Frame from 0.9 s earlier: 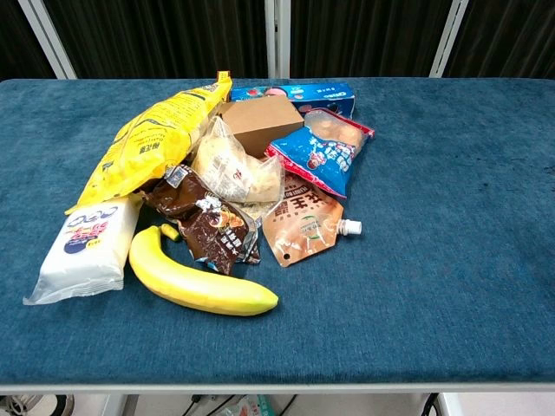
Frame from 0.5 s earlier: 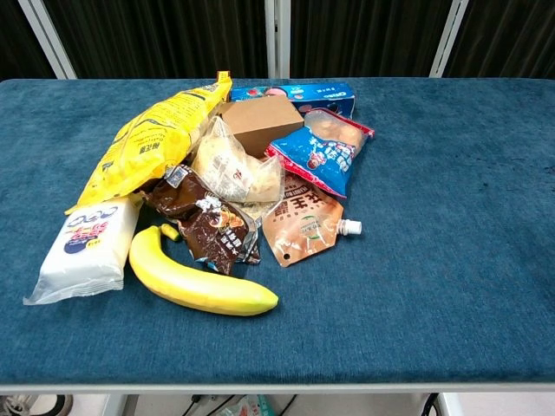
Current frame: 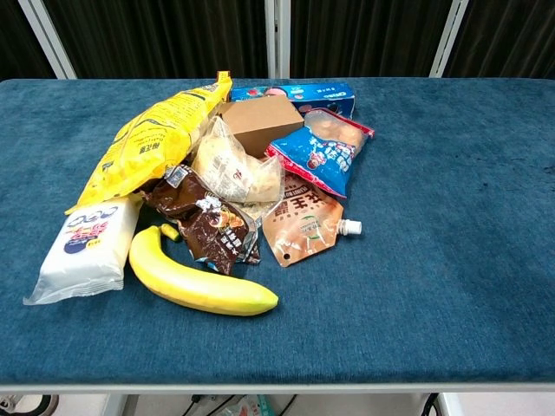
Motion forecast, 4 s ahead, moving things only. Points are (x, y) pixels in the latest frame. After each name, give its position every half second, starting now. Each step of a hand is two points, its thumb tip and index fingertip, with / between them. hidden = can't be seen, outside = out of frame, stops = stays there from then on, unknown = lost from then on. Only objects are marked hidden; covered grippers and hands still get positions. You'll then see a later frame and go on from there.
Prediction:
blue snack bag with red edges: (323, 150) (323, 150) (323, 150) (321, 150) (312, 146) (322, 146) (336, 134) (346, 84) (347, 36)
five-fingered robot hand: outside (423, 177)/(383, 81) (367, 187)/(330, 101) (349, 185)/(325, 107) (339, 179)/(313, 111) (350, 171)/(328, 119) (364, 156)/(345, 112) (378, 115)/(358, 61) (380, 78)/(358, 10)

